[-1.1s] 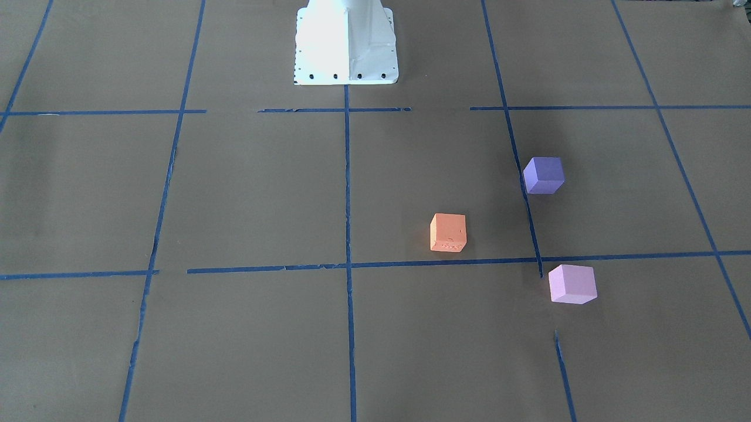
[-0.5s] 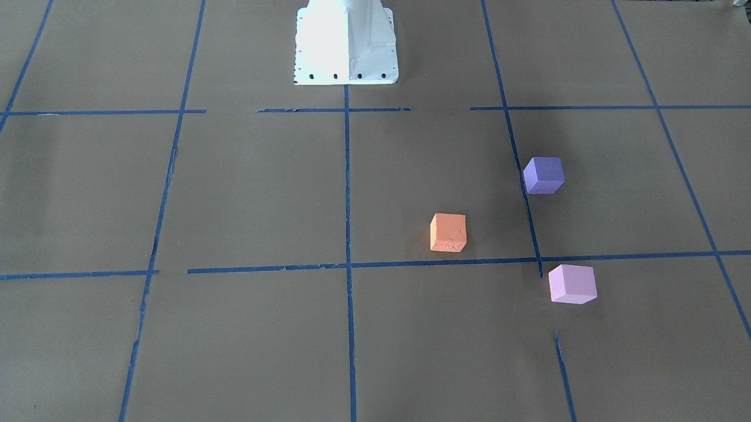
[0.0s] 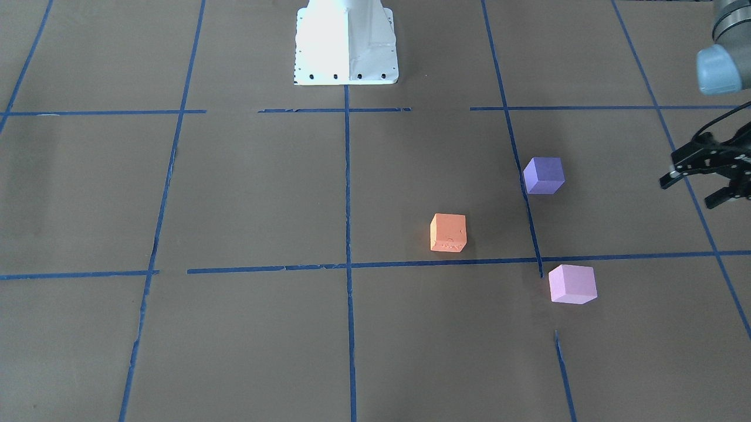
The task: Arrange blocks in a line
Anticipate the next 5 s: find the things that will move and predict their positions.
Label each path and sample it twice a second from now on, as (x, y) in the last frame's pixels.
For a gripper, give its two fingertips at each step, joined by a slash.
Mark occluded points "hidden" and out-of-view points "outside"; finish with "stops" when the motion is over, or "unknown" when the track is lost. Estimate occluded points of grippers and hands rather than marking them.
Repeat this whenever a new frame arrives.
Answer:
orange block: (448, 232) (448, 232) (448, 232) (449, 232) (463, 226) (483, 221) (540, 220) (556, 219) stops
robot's left gripper: (705, 206)/(662, 187) (530, 237)/(486, 229) (485, 242)/(442, 239) (471, 235)/(430, 233) (461, 236)/(433, 235) (492, 223)/(467, 220) (558, 222)/(533, 221) (565, 222)/(541, 223) (578, 222)/(541, 223) (645, 228)/(601, 230) outside/(730, 199)

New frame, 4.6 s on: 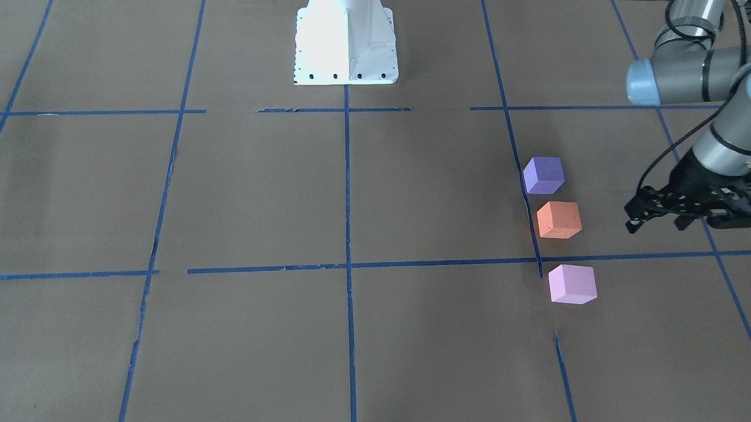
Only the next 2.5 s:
robot's left gripper: (676, 228)/(630, 230) outside/(744, 187) outside stops

